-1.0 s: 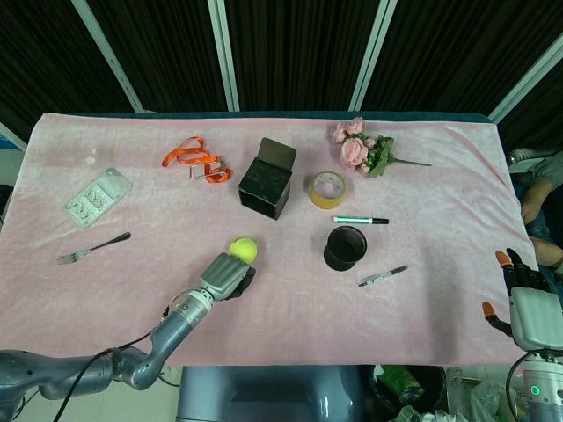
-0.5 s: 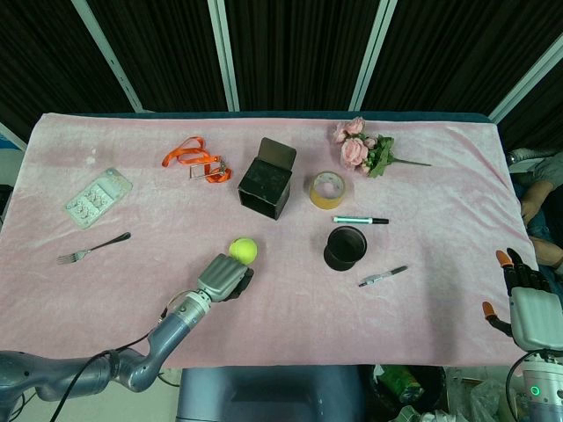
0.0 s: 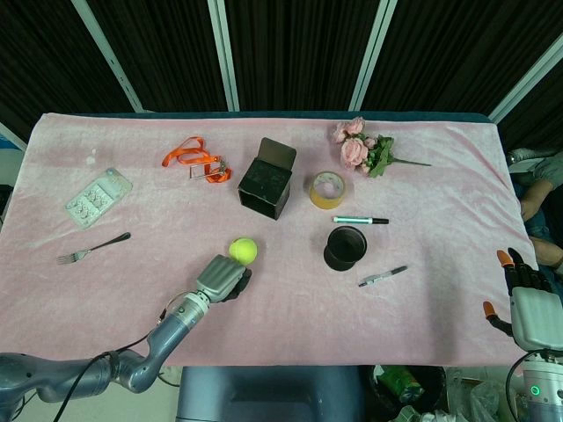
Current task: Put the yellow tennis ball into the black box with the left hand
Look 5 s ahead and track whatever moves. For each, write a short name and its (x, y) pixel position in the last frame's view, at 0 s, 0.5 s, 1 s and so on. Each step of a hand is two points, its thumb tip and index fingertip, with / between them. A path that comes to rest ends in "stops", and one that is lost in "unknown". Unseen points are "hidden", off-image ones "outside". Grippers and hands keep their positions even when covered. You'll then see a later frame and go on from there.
yellow tennis ball: (243, 251) (245, 249) (252, 235) (256, 220) (259, 212) (262, 204) hidden hidden (267, 199) stops
left robot hand: (245, 273)/(234, 278) (251, 269)/(240, 274) (259, 252)/(248, 258) (263, 235)/(252, 242) (264, 227)/(254, 234) (268, 215)/(259, 222) (266, 208)/(258, 215) (268, 209)/(260, 216) (267, 216)/(258, 223) (245, 234)/(239, 228) (174, 262)/(191, 207)

